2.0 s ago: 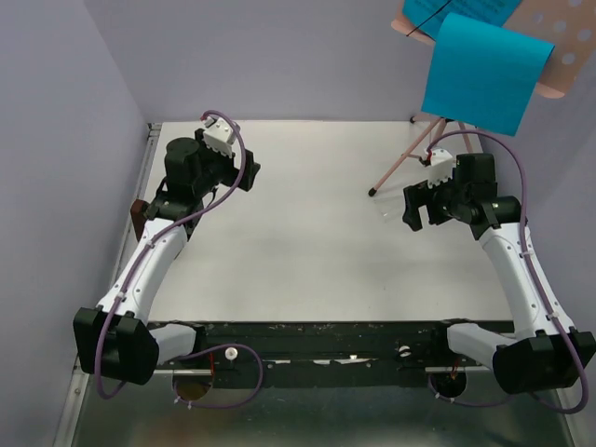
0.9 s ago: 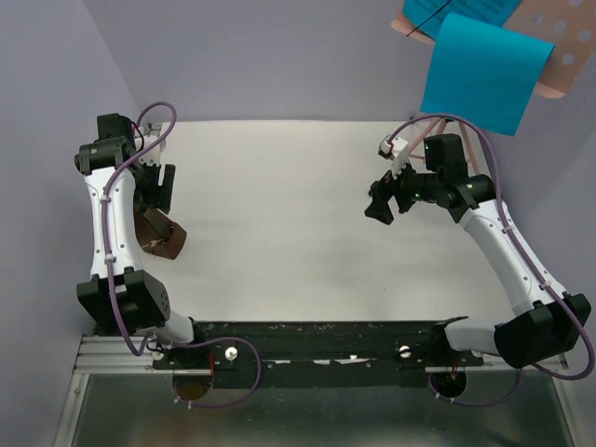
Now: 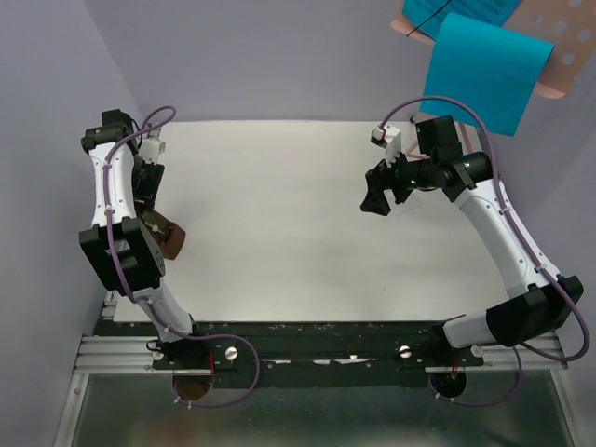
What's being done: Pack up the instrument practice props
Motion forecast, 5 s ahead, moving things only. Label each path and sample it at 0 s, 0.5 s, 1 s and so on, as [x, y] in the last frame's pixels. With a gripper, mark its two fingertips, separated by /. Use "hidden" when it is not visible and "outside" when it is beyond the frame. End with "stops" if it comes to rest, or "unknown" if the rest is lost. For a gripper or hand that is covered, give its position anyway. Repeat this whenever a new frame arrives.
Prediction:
brown wooden metronome: [159, 230] [164, 233] [218, 233] [258, 230] [258, 230] [258, 230] [264, 231] [281, 235] [298, 245] [302, 250] [302, 250]
robot's left gripper: [134, 207]/[152, 210] [145, 210]/[159, 211] [210, 206]/[223, 210] [252, 195]/[275, 206] [211, 166]/[238, 166] [174, 182]/[203, 176] [165, 197]/[195, 190] [173, 196]/[202, 194] [224, 207]/[243, 231] [274, 212]/[278, 244] [297, 215]/[298, 243]
robot's right gripper: [362, 207]/[378, 187] [357, 203]/[374, 184] [356, 208]/[371, 188] [341, 212]/[355, 187] [283, 193]/[298, 167] [247, 220]/[264, 196] [242, 216]/[257, 200] [258, 216]/[264, 203] [299, 235]/[298, 219] [339, 211]/[348, 182] [344, 228]/[355, 201]

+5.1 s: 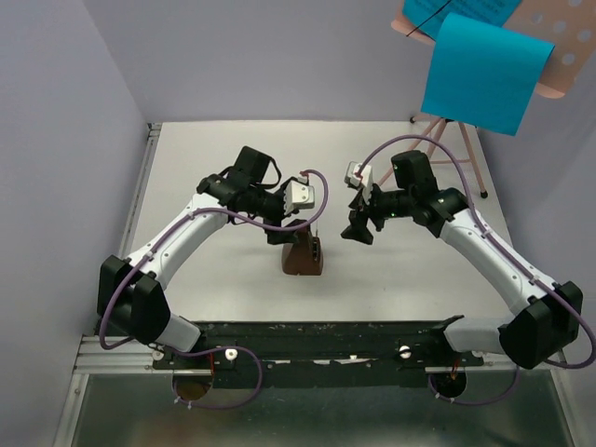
robot's right gripper: [342, 234]/[350, 207] [327, 238]/[328, 217] [326, 246]/[326, 224] [321, 243]/[323, 225] [318, 237]/[321, 223] [319, 235]/[320, 225] [315, 233]/[316, 225] [316, 233]/[317, 225] [317, 232]/[318, 226] [316, 230]/[316, 227] [312, 231]/[313, 227]

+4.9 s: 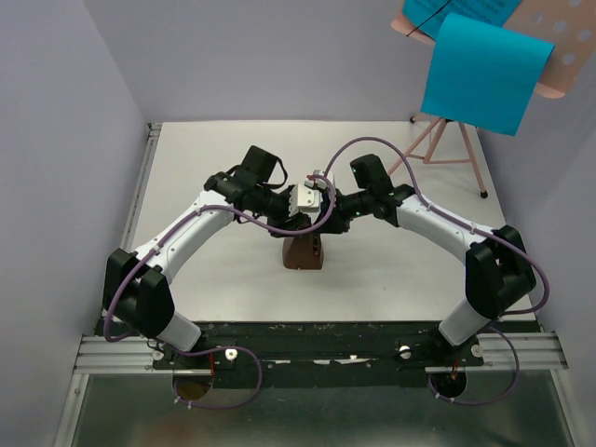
brown wooden metronome: [303, 244] [304, 241] [304, 232] stops
clear plastic metronome cover: hidden hidden [399, 206] [399, 206] [399, 206] [399, 206] [399, 206] [399, 206] [399, 206] [386, 228] [381, 242]
robot's left gripper: [303, 219]/[303, 235] [302, 216]/[304, 232] [299, 199]/[305, 230] [290, 189]/[299, 222] [274, 187]/[286, 219] [269, 190]/[282, 221] [269, 193]/[282, 225] [268, 194]/[281, 226] stops
robot's right gripper: [312, 231]/[313, 227] [314, 232]/[314, 228] [320, 236]/[322, 212] [356, 215]/[372, 197] [374, 207]/[393, 191] [377, 216]/[389, 203] [376, 225]/[387, 209] [380, 212]/[391, 192] [382, 217]/[390, 199] [382, 248]/[377, 229] [369, 247]/[381, 227]

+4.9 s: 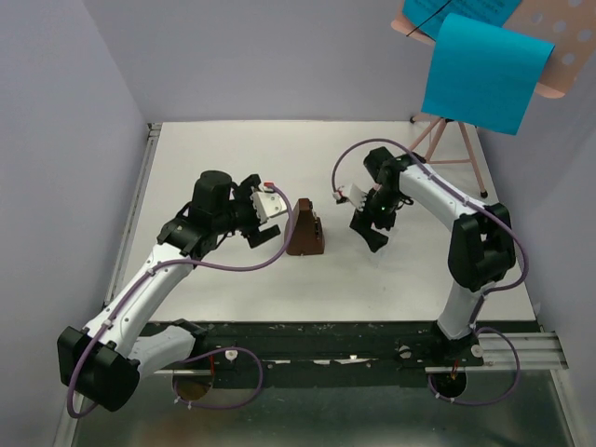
clear plastic metronome cover: [381, 241] [377, 243] [372, 243] [369, 237] [369, 237] [369, 237] [369, 237] [350, 182] [338, 133] [329, 130] [327, 147]
robot's left gripper: [265, 196]/[278, 228] [264, 206]/[275, 237] [264, 211]/[274, 242] [263, 213]/[273, 244] [263, 213]/[274, 244] [263, 213]/[274, 244] [263, 214]/[274, 245] [281, 185]/[293, 216] [314, 139]/[332, 169] [302, 132]/[324, 158] [290, 147]/[307, 175]
robot's right gripper: [372, 251]/[377, 230] [366, 242]/[394, 237] [357, 236]/[384, 241] [349, 231]/[375, 228] [355, 235]/[381, 232] [356, 235]/[380, 231] [357, 233]/[376, 230] [338, 197]/[353, 191] [328, 119]/[343, 111] [321, 130]/[333, 122] [322, 135]/[332, 126]

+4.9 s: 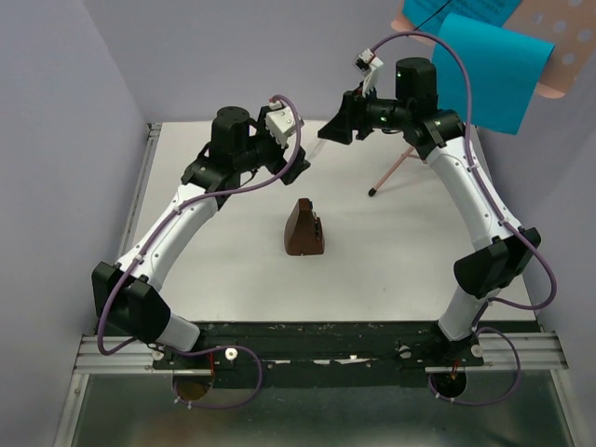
clear plastic metronome cover: [322, 139] [345, 183] [340, 204] [331, 209] [323, 215] [321, 216] stops
robot's left gripper: [289, 137]/[310, 162] [291, 182]/[298, 212] [306, 200]/[308, 218] stops
robot's right gripper: [320, 133]/[331, 124] [342, 187]/[346, 170] [338, 213]/[336, 191] [325, 218]/[322, 197] [322, 222]/[319, 202] [320, 225]/[318, 205] stops

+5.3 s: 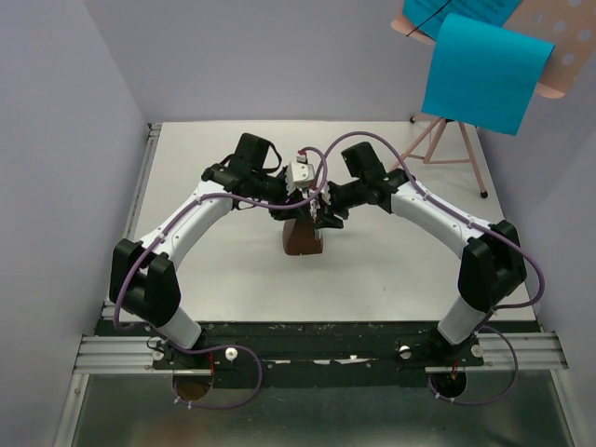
robot's left gripper: [304, 203]/[306, 217] [305, 203]/[307, 217] [306, 204]/[308, 218] [306, 204]/[308, 218] [306, 204]/[308, 218] [306, 205]/[307, 219] [305, 205]/[306, 219] [304, 207]/[306, 221] [301, 209]/[303, 224] stops
robot's right gripper: [315, 225]/[314, 205] [317, 216]/[317, 196] [317, 217]/[316, 198] [319, 226]/[318, 208] [317, 224]/[316, 205] [317, 226]/[316, 207] [316, 227]/[315, 209] [314, 229]/[312, 210] [309, 232]/[308, 212] stops

